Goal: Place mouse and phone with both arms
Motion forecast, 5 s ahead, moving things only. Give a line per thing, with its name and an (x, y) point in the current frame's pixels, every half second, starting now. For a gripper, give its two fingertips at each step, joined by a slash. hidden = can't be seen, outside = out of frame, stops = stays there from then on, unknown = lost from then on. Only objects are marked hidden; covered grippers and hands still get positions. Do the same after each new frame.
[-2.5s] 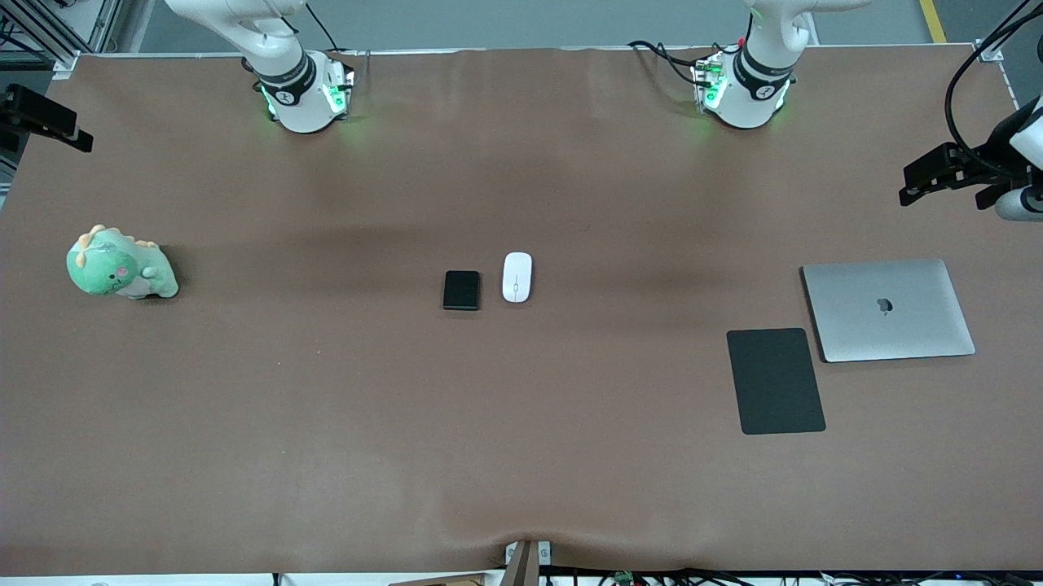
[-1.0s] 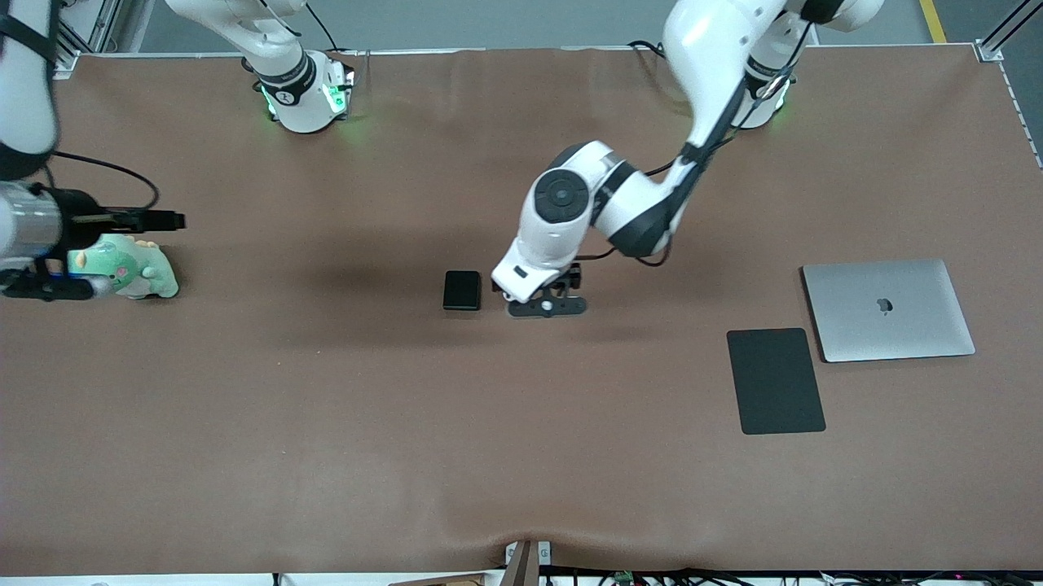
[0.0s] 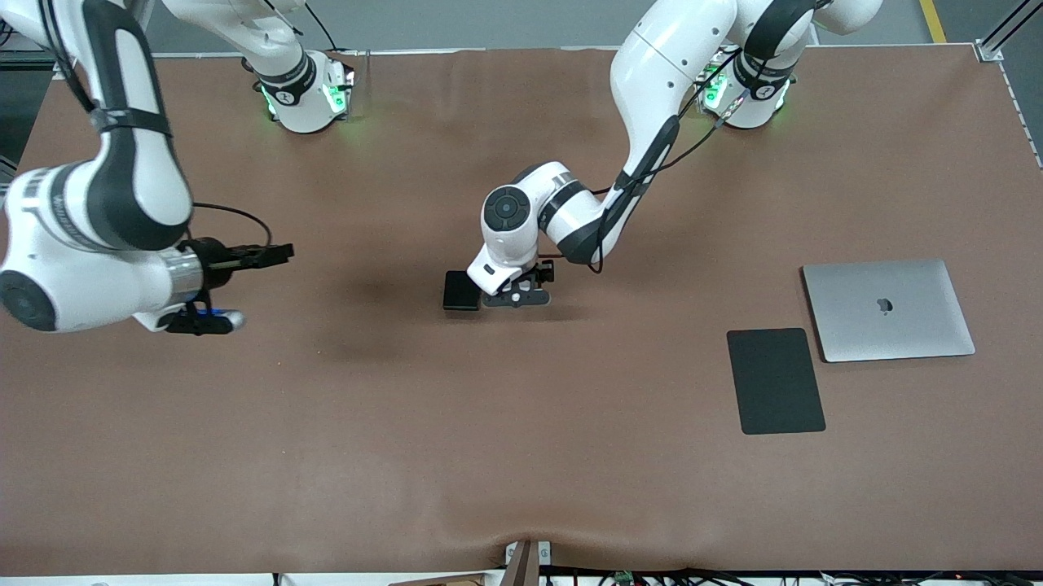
white computer mouse: hidden hidden hidden (767, 378) (789, 381) (781, 386) stops
small black phone: (461, 290) (461, 290) (461, 290) (461, 290) (458, 290) (411, 290) (321, 288) (289, 285) (265, 281) (256, 280) (256, 280)
robot's left gripper: (499, 284)/(537, 282) (507, 291)/(534, 290) (596, 351)/(626, 346) (753, 391)/(783, 390) (772, 393)/(800, 393) (768, 401)/(806, 402) (812, 401)/(868, 403) (861, 315)/(928, 318) (872, 227)/(941, 231) (898, 191)/(969, 198) (893, 191)/(963, 199)
robot's right gripper: (246, 250)/(290, 248) (324, 258)/(369, 258) (397, 263)/(440, 266) (433, 275)/(474, 278) (449, 281)/(483, 285) (407, 278)/(440, 282) (302, 278)/(337, 281) (241, 274)/(274, 274) (235, 271)/(268, 272) (235, 290)/(276, 283) (178, 281)/(229, 263)

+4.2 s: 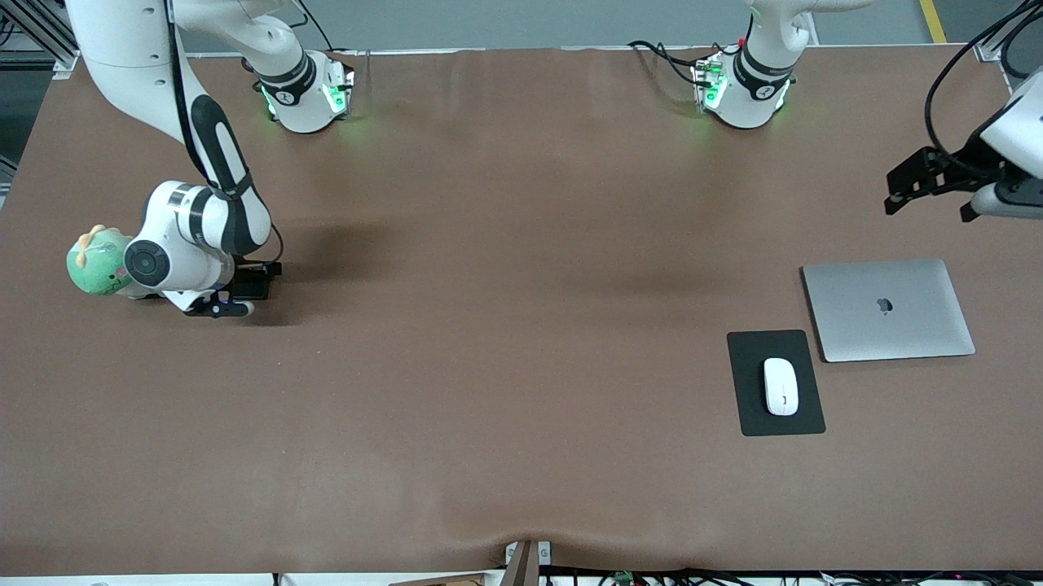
robot's right gripper: (235, 270)/(274, 270) (223, 290)/(266, 277) (140, 299)/(200, 278) (9, 235)/(88, 216) (36, 247)/(101, 228) (65, 237)/(124, 219) (64, 222)/(125, 203) (63, 221)/(125, 202) (64, 216)/(127, 199) (51, 194)/(118, 176) (58, 198)/(124, 179)

